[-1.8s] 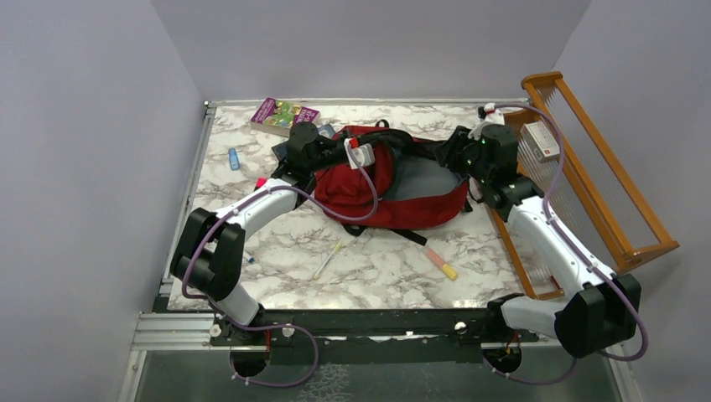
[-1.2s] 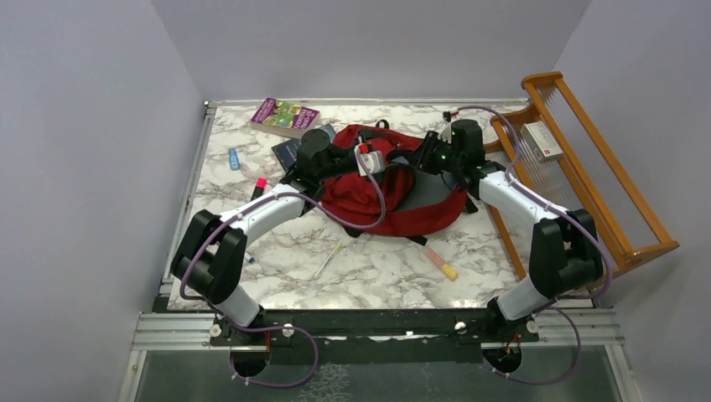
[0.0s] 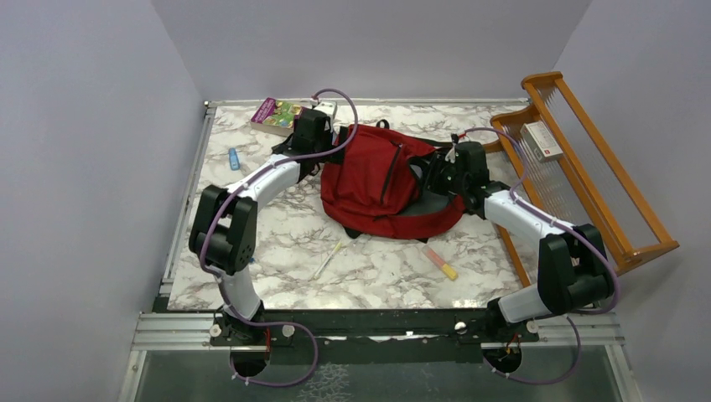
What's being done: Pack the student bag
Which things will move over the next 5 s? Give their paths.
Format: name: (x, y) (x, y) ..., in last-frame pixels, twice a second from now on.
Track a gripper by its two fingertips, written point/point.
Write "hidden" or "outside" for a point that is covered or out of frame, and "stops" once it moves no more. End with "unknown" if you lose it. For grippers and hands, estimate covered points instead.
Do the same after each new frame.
red backpack: (392, 181) (392, 181) (389, 172) (381, 163) stops
robot's left gripper: (311, 146)/(340, 151) (325, 159)/(336, 161) (341, 152)/(341, 152) (342, 108)/(343, 108) (330, 135)/(343, 139) (364, 164)/(379, 173) (391, 174)/(404, 188) (396, 187)/(408, 203) (392, 188)/(404, 204) (388, 193)/(400, 209) (382, 183)/(396, 200)
robot's right gripper: (415, 180)/(423, 183) (416, 184)/(424, 186) (421, 180)/(429, 183) (414, 174)/(421, 176) (413, 178)/(421, 180) (420, 192)/(427, 196) (418, 193)/(424, 197) (420, 179)/(427, 184) (428, 172)/(437, 178) (417, 181)/(428, 189) (417, 166)/(418, 167)

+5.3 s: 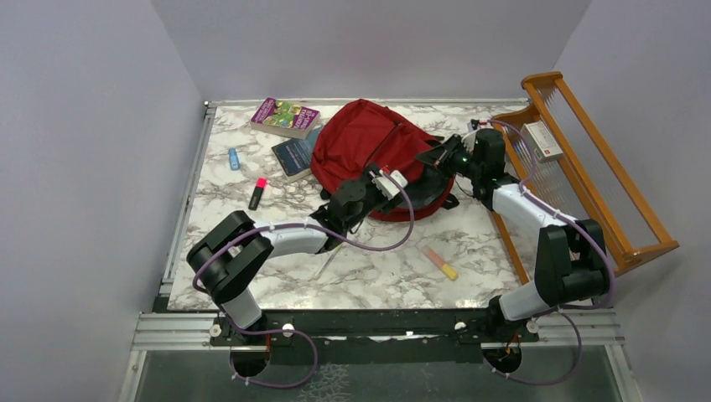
robot's left gripper: (384, 170)/(400, 188) (387, 161)/(408, 182) (392, 157)/(408, 172) (385, 175)/(385, 175) (378, 171)/(378, 171) (375, 175)/(375, 175) (370, 172)/(370, 172) (374, 176)/(378, 178) (366, 174)/(383, 190) (372, 181)/(393, 203) (374, 180)/(395, 202)
robot's right gripper: (417, 157)/(417, 157) (417, 145)/(417, 145) (416, 145)/(416, 145) (419, 147)/(419, 148) (427, 142)/(436, 149) (436, 166)/(441, 169) (433, 183)/(435, 184) (415, 186)/(419, 190) (399, 175)/(401, 178) (395, 191)/(398, 194) (392, 183)/(394, 186)

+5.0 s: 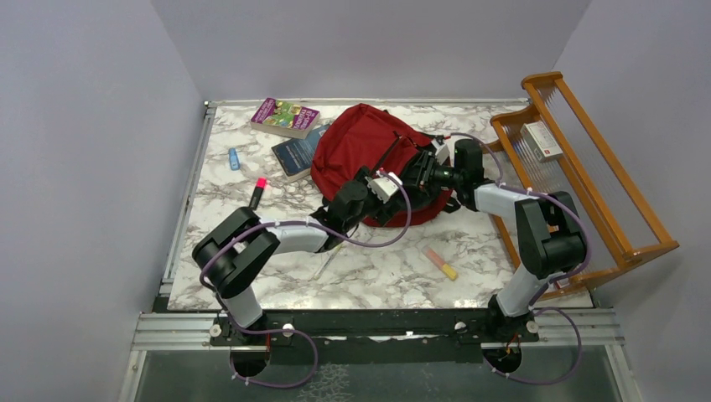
red backpack: (380, 165) (380, 166) (380, 167) (378, 169) (376, 171) (375, 172) (374, 172) (374, 172) (377, 173) (394, 175) (396, 175)
robot's left gripper: (374, 180)/(395, 202) (380, 180)/(386, 185) (375, 179)/(375, 179) (369, 183)/(369, 183) (352, 177)/(352, 177) (333, 171)/(348, 171) (312, 177)/(336, 173) (285, 156)/(313, 150) (309, 156)/(333, 153) (335, 155)/(358, 153) (287, 133)/(310, 124)
robot's right gripper: (392, 183)/(394, 186) (393, 184)/(396, 187) (409, 178)/(413, 181) (413, 157)/(417, 161) (403, 129)/(407, 132) (390, 134)/(394, 137) (400, 131)/(407, 135) (409, 138)/(418, 142) (399, 177)/(409, 180) (404, 177)/(415, 180) (417, 166)/(430, 168)

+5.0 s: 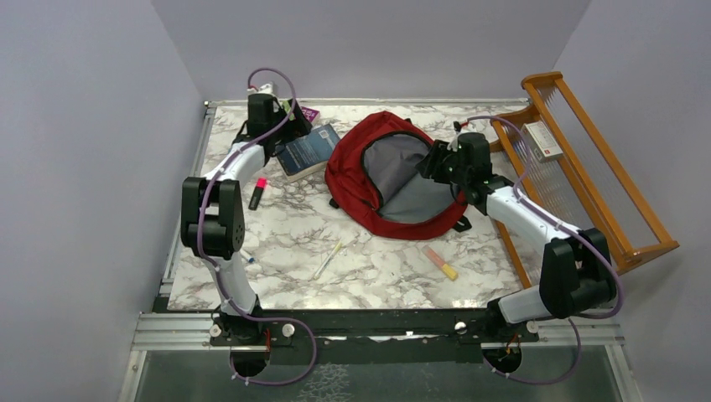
robot's left gripper: (289, 134)/(312, 125) (280, 137)/(299, 122) (279, 142)/(294, 124) (275, 141)/(288, 120) (278, 140)/(290, 119) (284, 136)/(294, 116) (292, 131)/(294, 128) (292, 137)/(292, 137) (286, 147)/(287, 146) (274, 139)/(289, 134) (277, 147)/(292, 144)

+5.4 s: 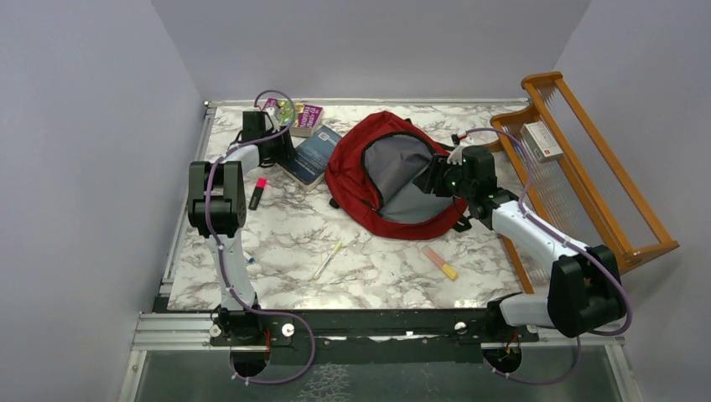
red backpack: (396, 175) (401, 175) (403, 175) (406, 175) (412, 176) (414, 177) (415, 176) (416, 175) (417, 175) stops
dark blue book: (311, 154) (315, 158) (315, 158) (315, 158) (316, 158) (317, 158) (318, 164) (318, 165) (320, 164) (322, 164) (325, 164)
robot's left gripper: (283, 158)/(297, 156) (290, 164)/(305, 162) (288, 162)/(305, 159) (288, 161)/(304, 157) (297, 157)/(313, 154) (299, 157)/(314, 154) (297, 173)/(312, 171) (293, 180)/(316, 174) (296, 184)/(315, 173) (312, 186)/(322, 177) (318, 186)/(320, 184)
robot's right gripper: (415, 180)/(427, 181) (376, 170)/(388, 168) (310, 172)/(322, 171) (313, 165)/(328, 168) (325, 171)/(342, 176) (326, 168)/(342, 175) (333, 172)/(343, 176) (342, 173)/(342, 173) (344, 173)/(344, 173) (346, 172)/(346, 172) (347, 171)/(353, 173)

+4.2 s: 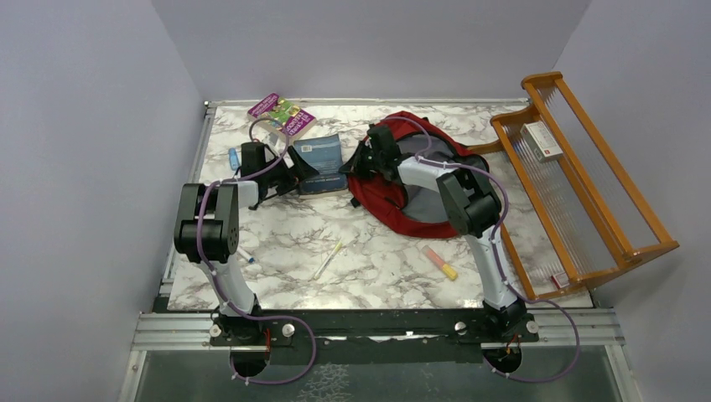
dark blue book: (320, 164) (323, 164) (322, 154) (328, 130) (369, 133) (366, 148) (362, 171) (361, 177) (362, 175) (362, 174) (379, 163)
robot's left gripper: (302, 185)/(319, 174) (316, 188)/(322, 182) (314, 180)/(316, 178) (312, 153)/(315, 152) (348, 160)/(350, 161) (329, 154)/(331, 158) (318, 176)/(319, 181) (318, 175)/(319, 180) (319, 174)/(320, 179) (321, 170)/(321, 176) (317, 138)/(328, 176)
robot's right gripper: (345, 173)/(345, 173) (347, 172)/(347, 172) (349, 167)/(359, 170) (363, 145)/(381, 145) (371, 139)/(390, 136) (395, 144)/(417, 114) (398, 173)/(402, 126) (391, 195)/(387, 156) (379, 184)/(379, 161) (377, 177)/(377, 171) (384, 170)/(387, 166)

